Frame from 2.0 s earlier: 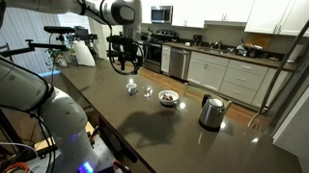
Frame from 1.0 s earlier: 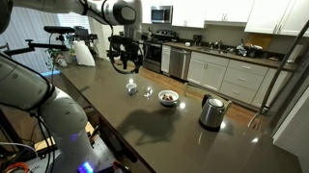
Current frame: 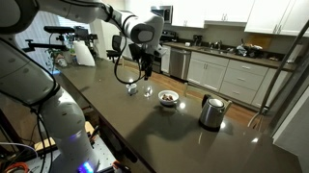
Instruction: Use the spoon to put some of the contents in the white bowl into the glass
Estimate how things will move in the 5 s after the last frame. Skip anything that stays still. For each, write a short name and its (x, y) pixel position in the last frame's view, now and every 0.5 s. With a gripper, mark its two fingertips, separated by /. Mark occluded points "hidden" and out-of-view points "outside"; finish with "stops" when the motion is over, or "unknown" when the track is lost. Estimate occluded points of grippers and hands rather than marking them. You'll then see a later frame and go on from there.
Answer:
gripper: (146, 80)/(143, 72) (156, 86)/(153, 76) (163, 94)/(160, 84) (166, 98)/(163, 89) (168, 99)/(165, 90) (171, 100)/(170, 90) (173, 104)/(174, 93) (176, 106)/(177, 96) (177, 104)/(178, 98) (177, 101)/(178, 100) (178, 104)/(179, 97)

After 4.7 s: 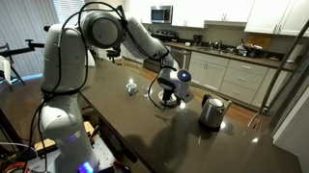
gripper: (178, 102)/(178, 99) (177, 105)/(179, 96) (175, 103)/(176, 92) (170, 103)/(169, 92) (172, 103)/(171, 92) (174, 103)/(173, 92) (177, 103)/(175, 93) (178, 101)/(177, 97) (179, 101)/(178, 97) stops

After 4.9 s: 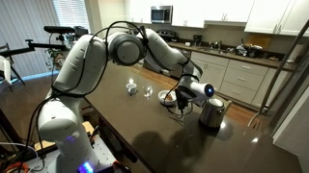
gripper: (179, 100)/(179, 99) (180, 102)/(179, 99) (179, 101)/(179, 101) (180, 103)/(179, 98) (182, 104)/(181, 94) (177, 102)/(178, 91) (172, 102)/(174, 91) (172, 102)/(172, 90) (172, 102)/(172, 91) (175, 103)/(174, 92) (176, 101)/(175, 95)

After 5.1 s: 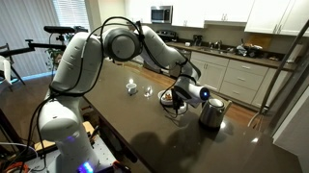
gripper: (176, 100)/(175, 96) (176, 98)/(176, 98) (178, 97)/(178, 96) (182, 94)/(182, 93) (183, 95)/(183, 94) (183, 95)/(183, 95) (182, 95)/(181, 94) (179, 94)/(179, 94) (175, 94)/(175, 94) (176, 94)/(176, 94) (180, 96)/(180, 96)

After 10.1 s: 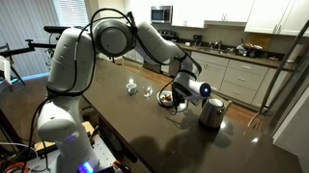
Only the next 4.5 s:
metal spoon: (172, 98) (172, 98) (172, 98) (172, 97) (171, 95) (170, 93) (169, 93) (168, 92) (169, 91) (170, 90)
gripper: (177, 95)/(177, 95) (179, 95)/(179, 95) (178, 94)/(178, 93) (175, 89)/(175, 88) (166, 86)/(166, 85) (159, 83)/(159, 83) (157, 84)/(156, 83) (156, 85)/(156, 85) (158, 85)/(157, 84) (160, 85)/(160, 84)

